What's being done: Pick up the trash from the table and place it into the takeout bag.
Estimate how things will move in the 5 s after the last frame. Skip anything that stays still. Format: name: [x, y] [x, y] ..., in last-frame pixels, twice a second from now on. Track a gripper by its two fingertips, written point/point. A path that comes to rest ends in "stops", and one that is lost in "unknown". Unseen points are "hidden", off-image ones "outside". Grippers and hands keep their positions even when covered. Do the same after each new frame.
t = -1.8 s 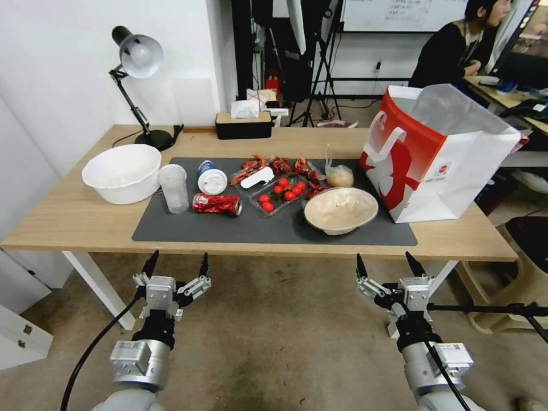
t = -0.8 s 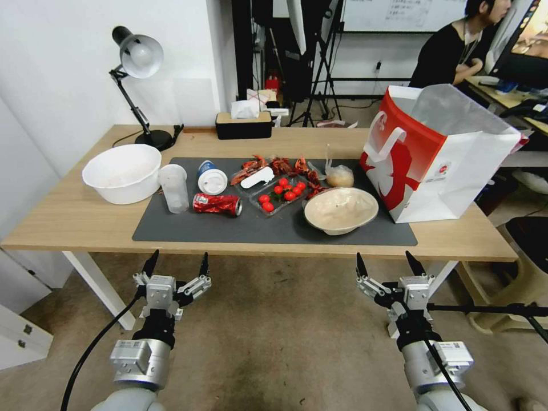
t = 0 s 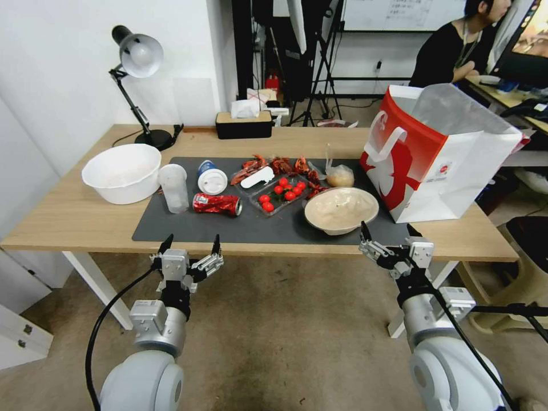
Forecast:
beige paper bowl: [341, 211] [341, 211] [341, 211] [341, 211] [342, 213] [349, 198] [365, 155] [421, 105] [466, 71] hidden hidden
robot's right gripper: [409, 222]/[365, 219] [405, 221]/[363, 217] [380, 222]/[346, 212] [368, 232]/[341, 215] [361, 230]/[349, 220] [361, 227]/[360, 227] [388, 163]/[388, 163] [463, 79]/[463, 79] [499, 58]/[499, 58] [506, 80]/[486, 84] [500, 58]/[460, 56]

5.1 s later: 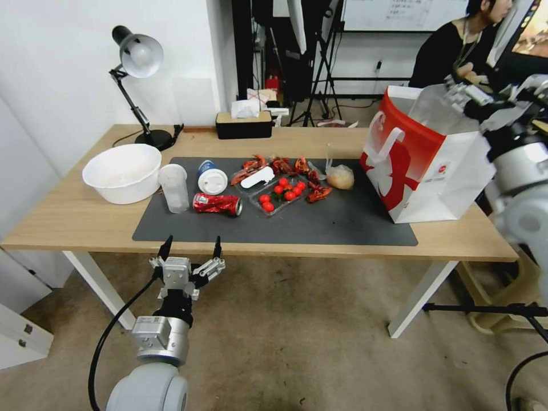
robot's left gripper: [173, 237]/[219, 237] [171, 234]/[216, 235] [171, 232]/[217, 233] [168, 232]/[214, 234] [170, 238]/[214, 240] [173, 244]/[216, 246] [174, 245]/[216, 247] [185, 244]/[225, 248] [179, 245]/[220, 247] stops
robot's right gripper: [482, 67]/[440, 65] [424, 137]/[382, 144] [411, 210]/[369, 215] [402, 247]/[362, 251] [394, 254]/[355, 257] [394, 258]/[355, 260] [389, 242]/[351, 242] [398, 208]/[363, 201] [378, 177]/[347, 171] [366, 178]/[337, 172] [356, 174]/[332, 169]

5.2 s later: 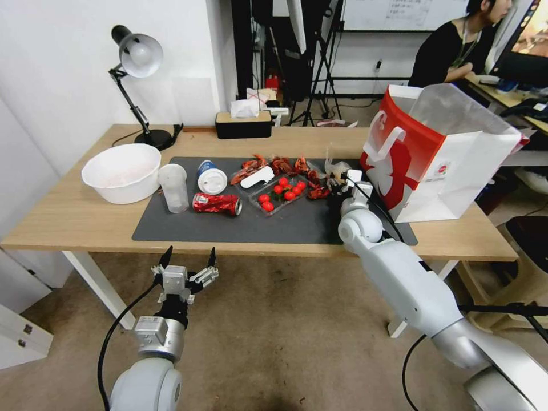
small plastic bag of food: [337, 173] [340, 171] [358, 146] [388, 105] [417, 64] [448, 76] hidden hidden hidden hidden hidden
robot's left gripper: [174, 246]/[214, 247] [174, 248]/[214, 249] [175, 249]/[215, 250] [177, 249]/[217, 250] [178, 248]/[219, 250] [182, 248]/[223, 250] stops
robot's right gripper: [351, 174]/[332, 171] [345, 176]/[342, 175] [346, 175]/[343, 175] [332, 128]/[330, 128] [367, 80]/[365, 80] [454, 60]/[451, 60] [469, 107]/[448, 104] [496, 96]/[450, 86] [463, 83]/[423, 76] [429, 122]/[387, 123] [408, 206]/[364, 207]

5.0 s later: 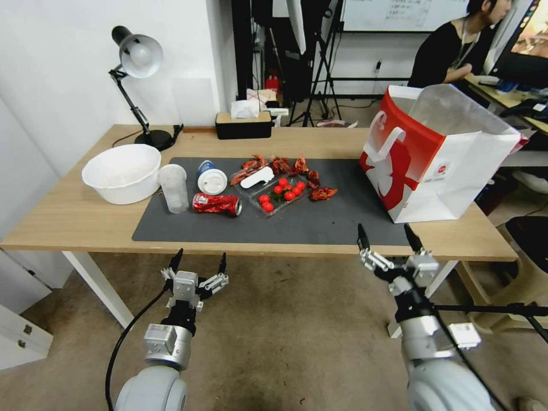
clear plastic cup: [175, 187] [175, 187] [175, 187] [175, 187] [175, 187] [175, 187] [175, 187] [176, 182] [182, 167] [188, 152] [247, 126]
robot's left gripper: [183, 249]/[225, 253] [185, 251]/[225, 255] [186, 250]/[226, 254] [194, 232]/[231, 242] [188, 199]/[223, 213] [161, 190]/[197, 196] [156, 192]/[191, 196] [160, 197]/[186, 200] [163, 197]/[182, 200] [169, 182]/[188, 186] [215, 137]/[234, 146]
robot's right gripper: [408, 206]/[364, 207] [401, 255]/[358, 252] [399, 258]/[357, 254] [400, 254]/[358, 250] [401, 253]/[359, 249] [402, 251]/[359, 247] [402, 251]/[359, 246] [400, 251]/[359, 246] [399, 251]/[358, 246] stops

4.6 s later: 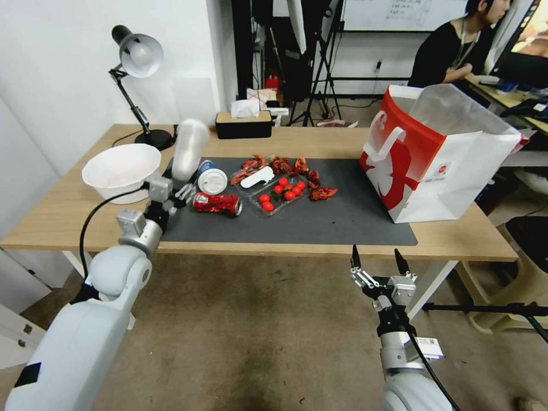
clear plastic cup: [189, 149] [262, 120] [334, 91] [408, 85] [482, 80] [471, 86] hidden hidden hidden hidden hidden
robot's left gripper: [173, 171]/[193, 175] [230, 129]/[248, 140] [313, 108]/[329, 122] [411, 84]/[429, 102] [445, 92]/[463, 109] [437, 94]/[458, 111] [418, 78]/[453, 103] [328, 89]/[358, 107] [256, 117]/[285, 132] [213, 137]/[243, 150] [180, 171]/[215, 182]
robot's right gripper: [396, 249]/[356, 245] [396, 247]/[356, 244] [395, 243]/[354, 240] [393, 241]/[352, 239] [391, 238]/[350, 236] [386, 236]/[346, 234] [385, 234]/[345, 233] [383, 236]/[343, 234] [380, 237]/[341, 236] [377, 238]/[338, 237] [375, 239]/[336, 239]

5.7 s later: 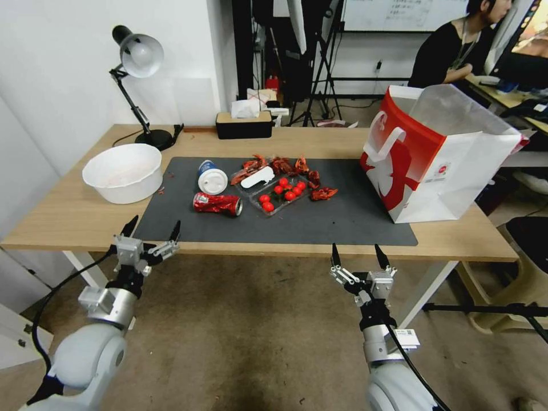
crushed red soda can: [217, 204] [217, 204] [217, 204] [217, 204] [217, 204] [217, 204] [217, 204] [218, 205] [229, 193] [269, 156] [297, 131]
robot's left gripper: [139, 218]/[179, 223] [137, 234]/[178, 238] [147, 223]/[186, 232] [178, 198]/[206, 219] [187, 186]/[207, 212] [197, 190]/[212, 215] [199, 189]/[212, 212] [204, 195]/[211, 208] [206, 196]/[212, 210] [236, 152]/[243, 167] [286, 119]/[294, 134]

